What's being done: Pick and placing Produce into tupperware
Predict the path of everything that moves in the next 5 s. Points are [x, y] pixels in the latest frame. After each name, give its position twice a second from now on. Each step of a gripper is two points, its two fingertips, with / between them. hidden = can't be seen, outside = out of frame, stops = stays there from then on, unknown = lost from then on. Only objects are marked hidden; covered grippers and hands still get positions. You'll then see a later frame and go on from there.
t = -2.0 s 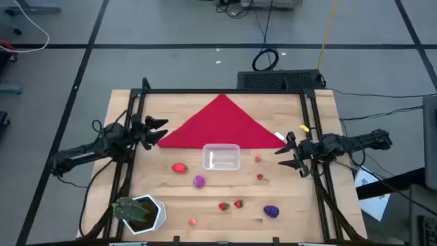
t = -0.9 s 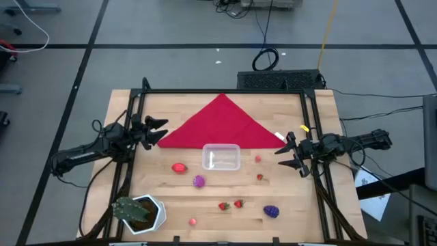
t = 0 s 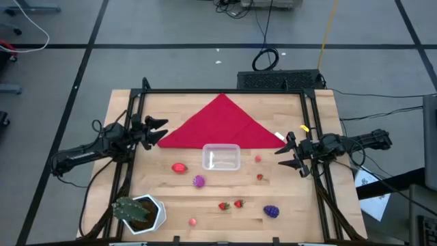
robot's left gripper: [169, 122]/[169, 131] [169, 121]/[169, 131] [169, 122]/[169, 134] [146, 122]/[143, 136] [158, 119]/[162, 133] [166, 122]/[171, 136] [164, 125]/[171, 137] [165, 140]/[173, 152] [169, 148]/[173, 163] [175, 153]/[176, 170] [180, 155]/[181, 172]
robot's right gripper: [277, 164]/[274, 156] [277, 164]/[274, 156] [278, 163]/[274, 155] [295, 156]/[291, 145] [270, 142]/[270, 132] [267, 146]/[266, 136] [265, 146]/[265, 136] stops

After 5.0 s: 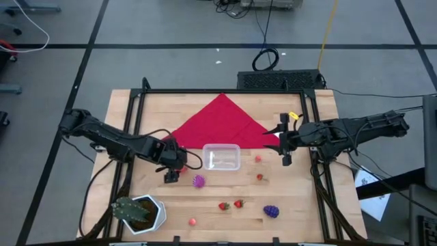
red oval toy fruit: [180, 168] [180, 168] [180, 168] [180, 168] hidden hidden hidden hidden [192, 141] [205, 138] [211, 150]
robot's left gripper: [180, 155]/[181, 172] [179, 157]/[180, 174] [178, 159]/[179, 176] [180, 160]/[181, 177] [179, 161]/[180, 177] [179, 163]/[180, 174] [180, 164]/[182, 174] [177, 162]/[179, 173] [184, 145]/[186, 157] [205, 134]/[207, 146] [211, 148]/[212, 159]

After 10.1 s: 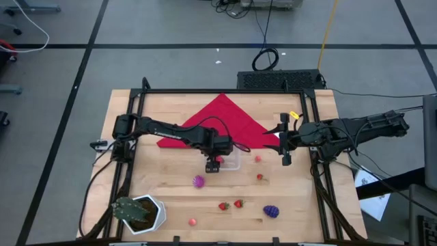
robot's left gripper: [217, 148]/[217, 163] [201, 157]/[203, 173] [193, 171]/[203, 185] [191, 177]/[203, 188] [192, 174]/[204, 186] [190, 172]/[201, 184] [187, 174]/[199, 188] [193, 175]/[206, 189] [191, 172]/[205, 185] [190, 173]/[203, 186] [180, 162]/[194, 176]

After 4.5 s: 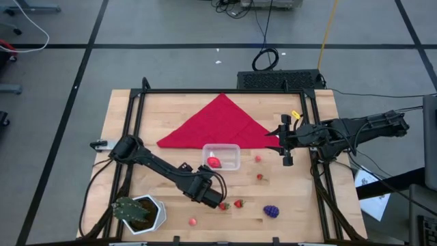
robot's left gripper: [190, 173]/[203, 186] [180, 162]/[194, 176] [187, 172]/[200, 184] [189, 177]/[201, 187] [192, 175]/[204, 186] [194, 176]/[206, 187] stops

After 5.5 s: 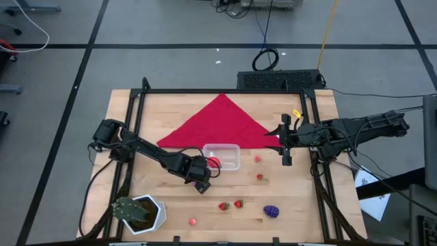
robot's left gripper: [196, 174]/[203, 182] [197, 175]/[204, 183] [196, 178]/[203, 186] [192, 176]/[201, 185] [193, 175]/[201, 184] [195, 177]/[203, 186] [195, 179]/[203, 189] [195, 179]/[203, 188] [196, 180]/[202, 187] [197, 180]/[203, 187] [201, 167]/[207, 174]

